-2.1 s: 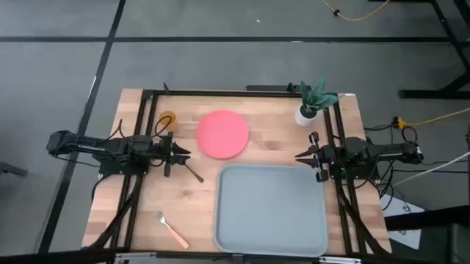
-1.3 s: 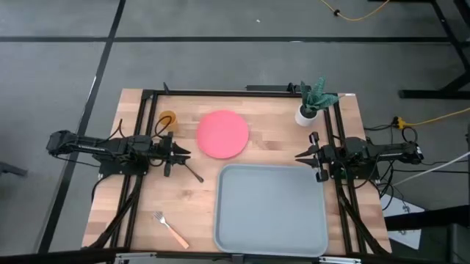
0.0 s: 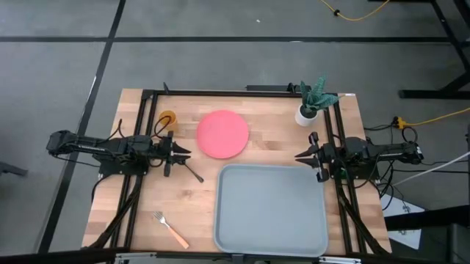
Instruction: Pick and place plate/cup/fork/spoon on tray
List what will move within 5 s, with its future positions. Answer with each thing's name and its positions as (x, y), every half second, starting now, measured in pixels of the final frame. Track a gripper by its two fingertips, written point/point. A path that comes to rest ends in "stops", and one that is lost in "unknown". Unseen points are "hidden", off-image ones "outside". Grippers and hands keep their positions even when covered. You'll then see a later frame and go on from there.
yellow cup: (168, 121) (168, 121) (168, 121) (168, 121) (168, 121) (169, 123) (171, 124) hidden (215, 137) (240, 172) (236, 183)
robot's left gripper: (191, 153)/(191, 157) (188, 139)/(188, 143) (184, 134)/(183, 138) (184, 123)/(186, 126) (174, 118)/(177, 120) (174, 119)/(177, 121) (174, 121)/(178, 123) (175, 121)/(176, 121) (217, 141)/(217, 141) (238, 178)/(238, 179) (237, 185)/(237, 185)

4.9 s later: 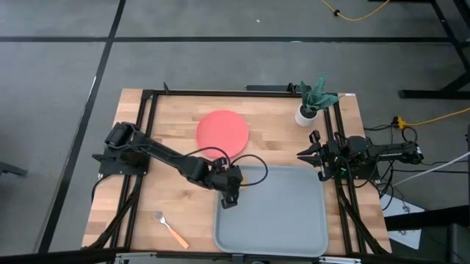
yellow cup: (236, 183) (233, 184) (232, 185) hidden hidden hidden (232, 193) stops
robot's left gripper: (236, 184)/(236, 184) (234, 184)/(234, 185) (234, 185)/(235, 186) (234, 186)/(234, 187) (232, 184)/(233, 188) (235, 188)/(236, 192) (237, 192)/(237, 196) (226, 178)/(227, 181) (231, 207)/(231, 211) (237, 214)/(237, 218) (234, 207)/(234, 211)

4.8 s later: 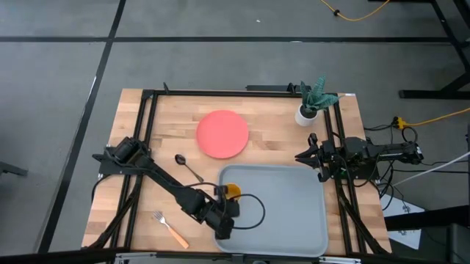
yellow cup: (231, 193) (231, 188) (231, 181) (232, 178) stops
robot's left gripper: (235, 210)/(235, 214) (235, 203)/(235, 207) (236, 196)/(236, 200) (238, 191)/(237, 194) (240, 196)/(239, 200) (215, 157)/(214, 161) (209, 115)/(209, 118) (199, 113)/(201, 115) (201, 119)/(202, 120) stops

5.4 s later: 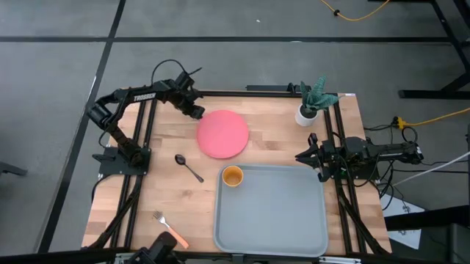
pink plate: (222, 134) (222, 134) (222, 134) (222, 134) (222, 134) (222, 134) (223, 134) (227, 135) (235, 123) (246, 139) (257, 179)
robot's left gripper: (200, 117)/(203, 118) (199, 117)/(202, 118) (200, 117)/(202, 119) (199, 120)/(202, 122) (199, 122)/(202, 124) (199, 122)/(202, 124) (200, 127)/(203, 129) (204, 130)/(204, 131) (213, 110)/(213, 110) (219, 109)/(219, 109) (236, 162)/(236, 162)
robot's right gripper: (296, 159)/(295, 157) (296, 159)/(295, 157) (296, 159)/(295, 157) (296, 159)/(295, 157) (296, 159)/(295, 157) (296, 159)/(295, 157) (296, 159)/(295, 157) (296, 160)/(295, 157) (296, 160)/(295, 157) (296, 159)/(296, 157) (296, 144)/(296, 141)

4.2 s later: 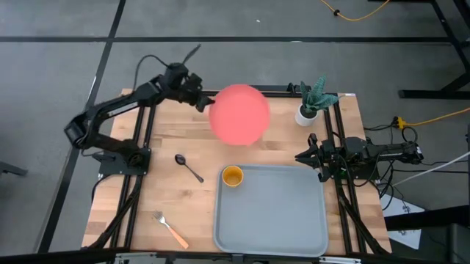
pink plate: (239, 114) (250, 155) (261, 195) (268, 218) (272, 215) (275, 210) (274, 205) (274, 202) (272, 201) (270, 204) (269, 205)
robot's left gripper: (215, 101)/(215, 101) (223, 131)/(223, 131) (245, 180)/(245, 180) (251, 190)/(251, 190) (256, 181)/(256, 181) (267, 179)/(267, 179) (267, 175)/(267, 175) (269, 173)/(269, 173) (271, 171)/(271, 172) (269, 178)/(269, 179) (250, 181)/(249, 183)
robot's right gripper: (296, 160)/(295, 157) (296, 157)/(295, 155) (296, 144)/(296, 141) stops

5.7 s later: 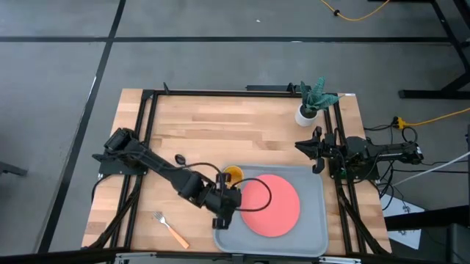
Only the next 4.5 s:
yellow cup: (233, 175) (233, 175) (233, 175) (242, 170) (242, 170) (241, 170) (241, 171) (241, 171) (235, 172) (234, 172)
robot's left gripper: (235, 202)/(235, 204) (230, 207)/(230, 209) (232, 205)/(233, 206) (235, 213)/(235, 213) (240, 208)/(240, 209) (265, 169)/(265, 169) (268, 164)/(268, 164) (261, 169)/(261, 169) (252, 171)/(252, 171) (259, 165)/(259, 165)

